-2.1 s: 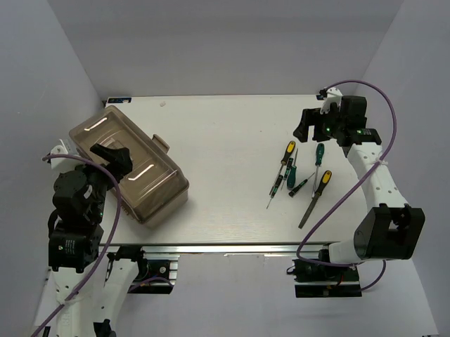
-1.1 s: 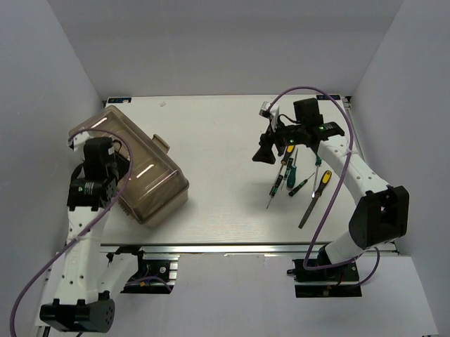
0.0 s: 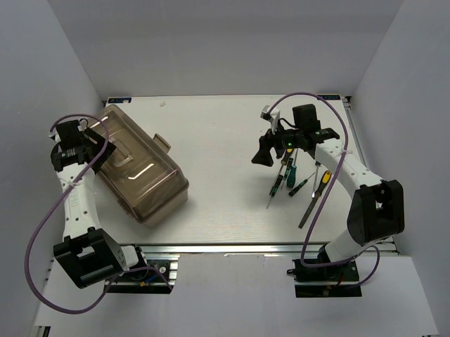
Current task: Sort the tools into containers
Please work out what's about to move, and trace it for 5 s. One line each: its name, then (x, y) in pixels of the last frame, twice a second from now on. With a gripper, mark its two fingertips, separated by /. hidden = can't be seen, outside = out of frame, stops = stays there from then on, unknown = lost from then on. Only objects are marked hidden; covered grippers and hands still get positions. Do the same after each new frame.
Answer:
beige toolbox with translucent lid: (131, 166) (150, 154) (174, 146) (195, 150) (197, 152) (198, 153) (206, 154) stops
robot's left gripper: (98, 168)/(113, 151) (120, 150)/(135, 140) (146, 138)/(162, 135) (173, 139)/(189, 135) (161, 141)/(175, 129) (150, 168)/(161, 159) (164, 172)/(173, 166) (162, 165)/(174, 160) (165, 148)/(176, 144) (186, 146)/(196, 143) (194, 139)/(204, 136)
robot's right gripper: (252, 160)/(260, 147) (253, 162)/(261, 148) (250, 155)/(258, 142) (235, 135)/(246, 128) (205, 121)/(218, 121) (180, 127)/(194, 131) (181, 132)/(197, 135) (186, 134)/(202, 137) (186, 132)/(199, 137) stops

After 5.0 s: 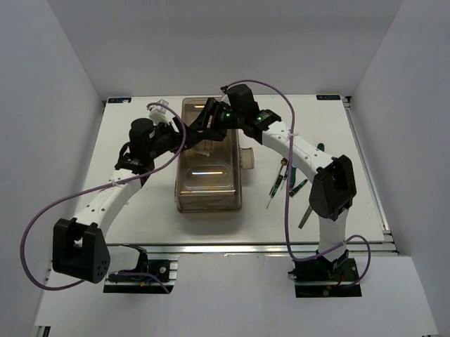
beige toolbox with translucent lid: (209, 154) (209, 154) (201, 149) (198, 147) (191, 152) (193, 164) stops
thin file with yellow-black handle: (283, 163) (283, 163) (283, 163) (283, 163) (283, 163) (283, 163) (283, 163) (283, 163) (282, 163) (279, 161) (278, 153)
robot's left gripper: (194, 139)/(204, 136) (200, 137)/(203, 136) (187, 121)/(188, 121) (168, 126)/(169, 124) (127, 148)/(131, 143) (108, 162)/(118, 149) (93, 120)/(108, 108) (147, 126)/(158, 120) (179, 132)/(192, 128) (182, 134)/(195, 129) (194, 138)/(207, 134)
robot's right gripper: (188, 130)/(198, 136) (241, 94)/(252, 97) (251, 128)/(261, 128) (235, 134)/(239, 133) (242, 127)/(242, 127) (242, 127)/(245, 127) (257, 114)/(273, 107) (293, 140)/(300, 141) (287, 148)/(297, 150) (280, 149)/(286, 150) (279, 136)/(285, 138)

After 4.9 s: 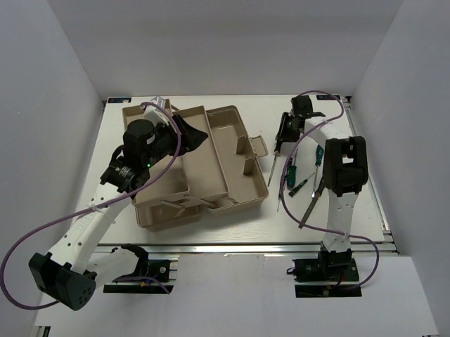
thin file with yellow-black handle: (276, 157) (287, 125) (251, 122) (235, 169) (231, 172) stops
flat file with yellow-black handle: (316, 197) (316, 197) (316, 197) (316, 197) (316, 197) (316, 197) (318, 195) (324, 192) (301, 176) (271, 159) (247, 159)
robot's left gripper: (193, 138)/(206, 134) (195, 138)/(209, 134) (194, 137)/(208, 134) (198, 136)/(212, 134) (201, 138)/(212, 137) (206, 142)/(217, 142) (204, 144)/(215, 143) (204, 146)/(216, 144) (202, 147)/(214, 146) (200, 147)/(212, 146) (203, 140)/(215, 139)
robot's right gripper: (278, 139)/(284, 140) (295, 94)/(302, 95) (245, 108)/(251, 107) (232, 148)/(242, 143) (314, 137)/(322, 138) (321, 171)/(335, 175) (323, 178)/(332, 182) (329, 177)/(336, 181) (315, 142)/(321, 143) (270, 125)/(275, 123) (229, 131)/(232, 130)

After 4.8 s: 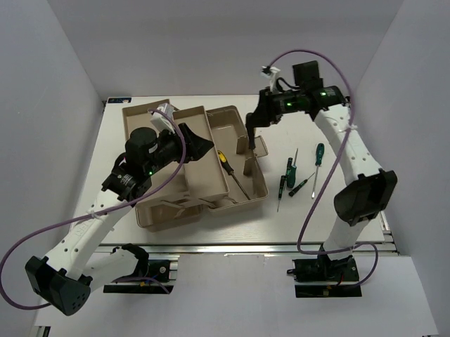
flat file with yellow-black handle: (253, 152) (237, 172) stops
black-green precision screwdriver: (281, 191) (281, 191) (281, 191) (281, 191) (280, 191) (278, 190) (277, 189) (280, 181) (270, 144) (223, 139) (200, 150)
robot's left gripper: (200, 144)/(213, 143) (236, 143)/(248, 144) (277, 161)/(286, 164) (274, 180)/(285, 184) (272, 183)/(282, 186) (275, 191)/(282, 194) (273, 190)/(275, 190) (278, 183)/(279, 184) (278, 146)/(279, 146) (210, 118)/(211, 118) (194, 154)/(197, 154)
robot's right gripper: (245, 125)/(248, 123) (232, 147)/(240, 144) (333, 124)/(333, 124) (325, 169)/(335, 173) (324, 165)/(334, 169) (324, 163)/(333, 168) (315, 161)/(328, 166) (313, 161)/(317, 159) (315, 159)/(318, 154) (295, 173)/(300, 155) (302, 178)/(297, 161)

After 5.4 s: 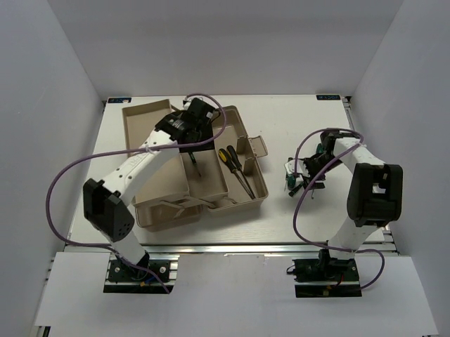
black-green precision screwdriver: (300, 185) (301, 186) (297, 175) (246, 149) (206, 149) (199, 162) (197, 164) stops
black-green precision screwdriver: (288, 171) (282, 169) (277, 166) (274, 165) (272, 165) (272, 164) (271, 164) (271, 164) (279, 155) (268, 129) (227, 139)
robot's left gripper: (191, 148)/(207, 146) (181, 137)/(203, 131) (186, 147)/(207, 142) (185, 145)/(205, 139) (181, 136)/(200, 132) (196, 137)/(212, 135) (193, 142)/(208, 140) (188, 149)/(203, 145) (189, 152)/(205, 148) (184, 150)/(202, 146) (175, 140)/(193, 136)
robot's right gripper: (305, 190)/(298, 175) (299, 193)/(295, 185) (296, 189)/(295, 188) (249, 134)/(249, 132) (202, 139)/(209, 141) (256, 113)/(257, 112) (269, 152)/(279, 154) (269, 154)/(277, 155) (281, 153)/(283, 154) (286, 104)/(289, 105) (202, 127)/(203, 126)

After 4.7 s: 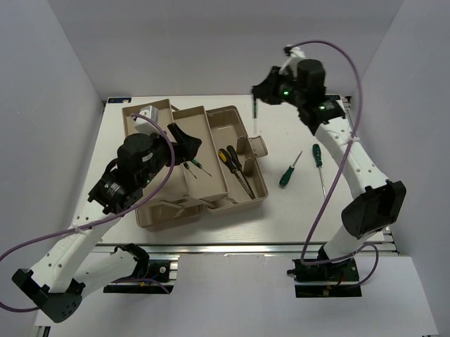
black-green precision screwdriver: (197, 164) (192, 161) (189, 161) stops
black-green precision screwdriver: (255, 112) (212, 154) (203, 164) stops
short green-handled screwdriver: (289, 173) (289, 173) (289, 173) (289, 173) (289, 173) (289, 172) hidden hidden (274, 104) hidden hidden
robot's left gripper: (181, 143)/(199, 139) (173, 141)/(190, 137) (198, 142)/(205, 141) (245, 133)/(260, 134) (286, 164)/(299, 172) (277, 173)/(291, 182) (281, 172)/(290, 177) (278, 175)/(284, 179) (281, 131)/(289, 133) (164, 123)/(173, 120) (153, 158)/(164, 153)
robot's right gripper: (253, 91)/(255, 91) (196, 142)/(202, 140) (266, 120)/(266, 120) (315, 154)/(332, 154) (321, 159)/(326, 159) (324, 157)/(329, 158) (326, 158)/(332, 159) (326, 158)/(341, 161) (331, 158)/(337, 159) (316, 153)/(331, 153) (306, 142)/(324, 140)

